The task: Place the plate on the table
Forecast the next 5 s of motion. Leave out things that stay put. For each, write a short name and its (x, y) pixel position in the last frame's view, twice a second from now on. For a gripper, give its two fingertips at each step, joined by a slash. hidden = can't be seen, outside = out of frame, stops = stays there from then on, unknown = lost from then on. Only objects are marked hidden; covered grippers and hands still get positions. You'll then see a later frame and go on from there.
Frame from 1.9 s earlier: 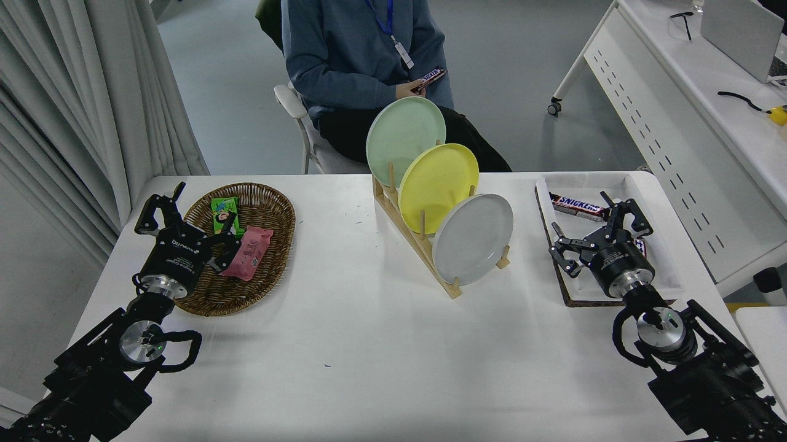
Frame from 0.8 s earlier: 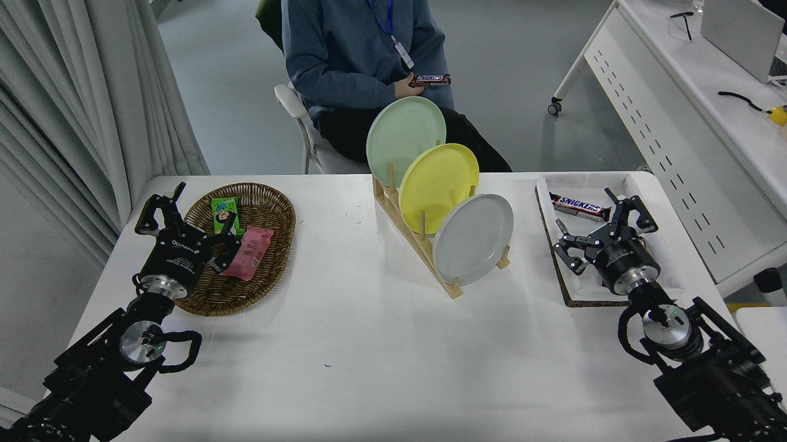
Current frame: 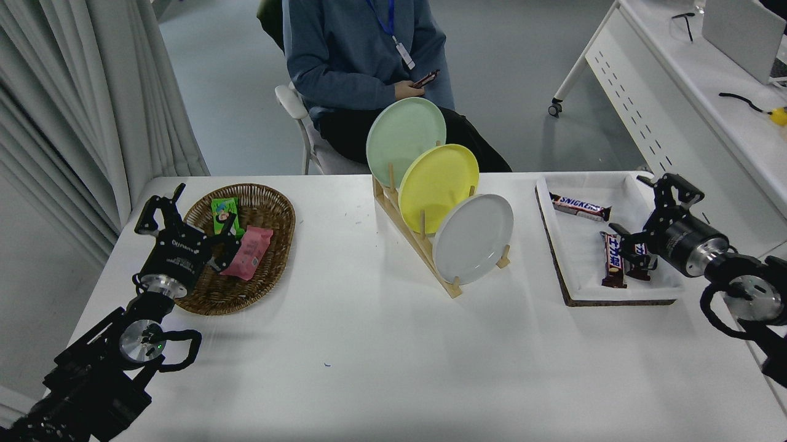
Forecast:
Snickers bar: (425, 80) (430, 91) (430, 91) (427, 73) (437, 98) (435, 84) (434, 92) (432, 80) (435, 92) stops
robot's right gripper: (649, 176)/(622, 220) (643, 170)/(638, 219) (621, 152)/(622, 203) (571, 177)/(577, 229) (531, 165)/(538, 216) (486, 169)/(495, 219) (471, 167)/(483, 215) (455, 163)/(467, 208) (456, 166)/(464, 204) (467, 178)/(474, 210) (475, 182)/(482, 215)

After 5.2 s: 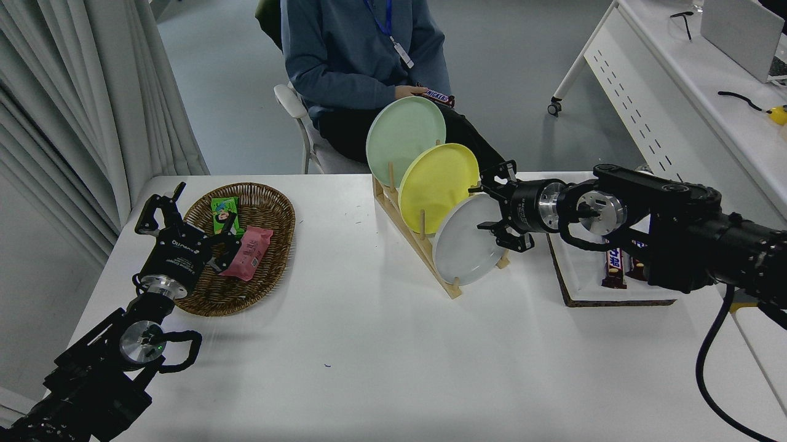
grey plate: (472, 239) (472, 239) (471, 241) (471, 242) (471, 242) (471, 242) (471, 242) (470, 242) (470, 241) (470, 238) (480, 220)
Snickers bar: (437, 96) (435, 88) stops
robot's right gripper: (476, 185)/(483, 218) (484, 188)/(490, 219) (485, 192)/(491, 223) (484, 190)/(490, 222) (478, 184)/(481, 208) (468, 183)/(471, 204) (470, 186)/(472, 199) (471, 189)/(472, 195) (472, 189)/(473, 192) (477, 188)/(478, 190) (490, 168)/(490, 168)

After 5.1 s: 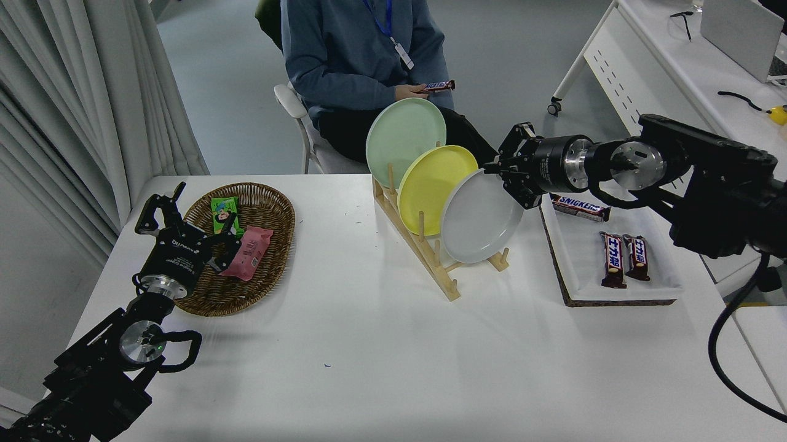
grey plate: (482, 216) (478, 191) (468, 171) (469, 212) (471, 278) (468, 325) (434, 331) (404, 339) (383, 361) (378, 371) (380, 368)
robot's right gripper: (490, 163)/(490, 163) (489, 136)/(489, 136) (485, 110)/(485, 110) (497, 151)/(497, 151) (501, 236)/(501, 236) (508, 277)/(508, 277) (478, 289)/(478, 289) (447, 300)/(447, 300) (427, 330)/(427, 330) (427, 339)/(427, 339) (426, 336)/(426, 336)

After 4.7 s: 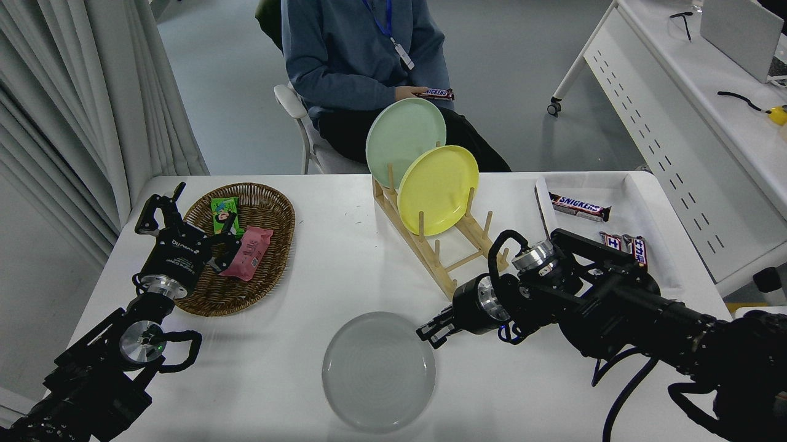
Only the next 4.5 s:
grey plate: (379, 371) (380, 367) (384, 363) (394, 366) (397, 371) stops
robot's right gripper: (427, 339)/(427, 339) (429, 336)/(429, 336) (439, 328)/(422, 340) (446, 316)/(414, 341) (422, 254)/(397, 292) (436, 188)/(416, 237) (518, 110)/(486, 158) (622, 145)/(576, 180) (636, 180)/(588, 207) (630, 185)/(581, 210)

